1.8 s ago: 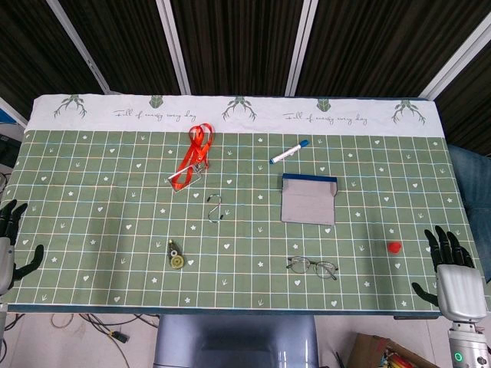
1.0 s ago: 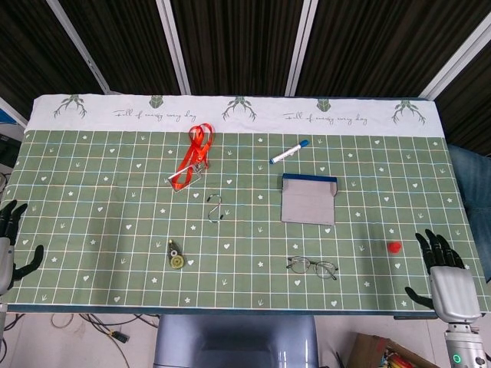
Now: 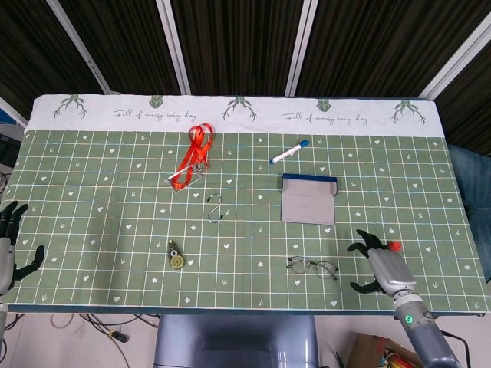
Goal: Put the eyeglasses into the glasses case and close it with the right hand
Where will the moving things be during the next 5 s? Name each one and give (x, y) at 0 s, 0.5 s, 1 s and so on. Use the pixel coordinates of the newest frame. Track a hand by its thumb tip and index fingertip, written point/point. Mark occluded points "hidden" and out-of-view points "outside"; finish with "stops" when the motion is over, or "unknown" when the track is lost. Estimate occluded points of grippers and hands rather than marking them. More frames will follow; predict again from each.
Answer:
thin-framed eyeglasses: (312, 268) (312, 268) (312, 268) (312, 268) (312, 268) (312, 267) (311, 265) (308, 261) (308, 246) (313, 222) (315, 201)
right robot hand: (351, 284)/(348, 250) (321, 274)/(318, 251) (314, 270)/(313, 253) (312, 268)/(313, 256) (312, 266)/(314, 257) (311, 262)/(314, 257) (311, 261)/(312, 259) (308, 262)/(309, 259) (308, 249)/(310, 246) (313, 224)/(314, 221) (316, 203)/(316, 200)

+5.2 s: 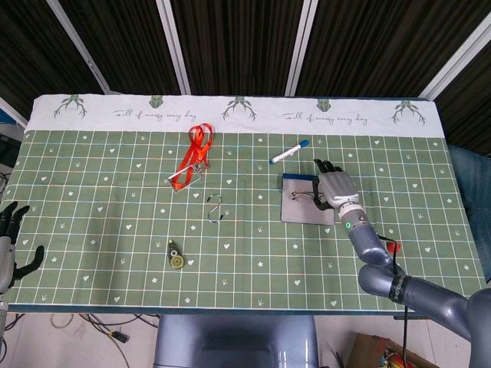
thin-framed eyeglasses: (315, 197) (305, 197) (305, 194) (308, 192) stops
right robot hand: (315, 199)/(316, 195) (305, 198)/(306, 195) (305, 195)/(306, 192) (308, 193)/(309, 190) (307, 194)/(308, 191) (307, 197)/(304, 180) (305, 205)/(300, 170) (314, 215)/(306, 186) (316, 220)/(307, 193) stops

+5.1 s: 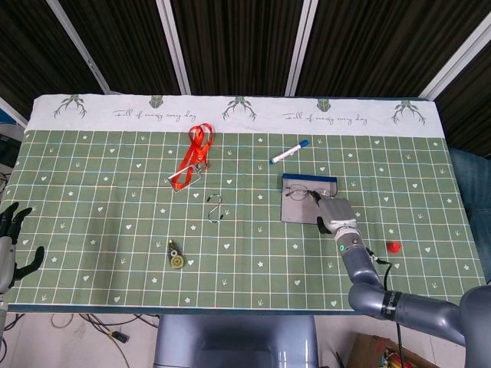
right robot hand: (318, 218)/(309, 192) (319, 213)/(310, 187) (317, 208)/(309, 183) (317, 205)/(308, 182) (316, 212)/(309, 183) (315, 226)/(309, 188) (314, 232)/(307, 197) (309, 229)/(304, 195) (307, 223)/(302, 197) stops

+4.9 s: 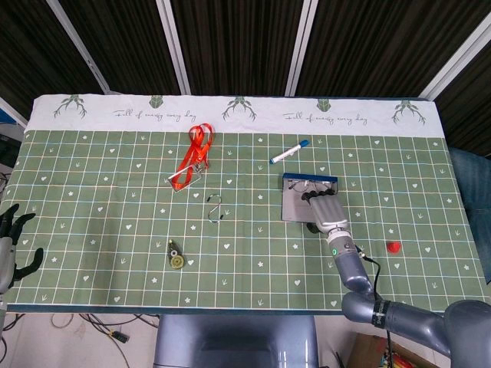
thin-framed eyeglasses: (312, 186) (313, 184) (314, 182) (314, 181) (314, 181) (314, 181) (314, 181) (311, 183) (306, 199) (306, 208) (305, 210)
blue glasses case with grey lining: (309, 198) (310, 196) (311, 190) (311, 185) (311, 186) (311, 186) (311, 186) (308, 187) (305, 201) (305, 207) (303, 207)
right robot hand: (308, 223)/(303, 198) (308, 220)/(302, 196) (308, 212)/(302, 193) (313, 201)/(309, 184) (312, 203)/(310, 192) (311, 203)/(311, 196) (311, 202)/(311, 199) (308, 204)/(309, 201) (309, 215)/(309, 212) (311, 219)/(311, 215) (309, 214)/(308, 208)

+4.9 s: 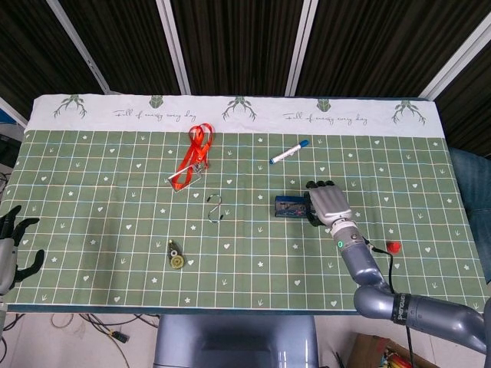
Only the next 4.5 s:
right robot hand: (309, 215)/(308, 210) (311, 210)/(308, 201) (314, 208)/(306, 190) (316, 210)/(305, 183) (316, 222)/(308, 186) (312, 216)/(307, 189) (313, 214)/(308, 190) (315, 218)/(305, 179) (343, 241)/(333, 191) (380, 283)/(381, 231)

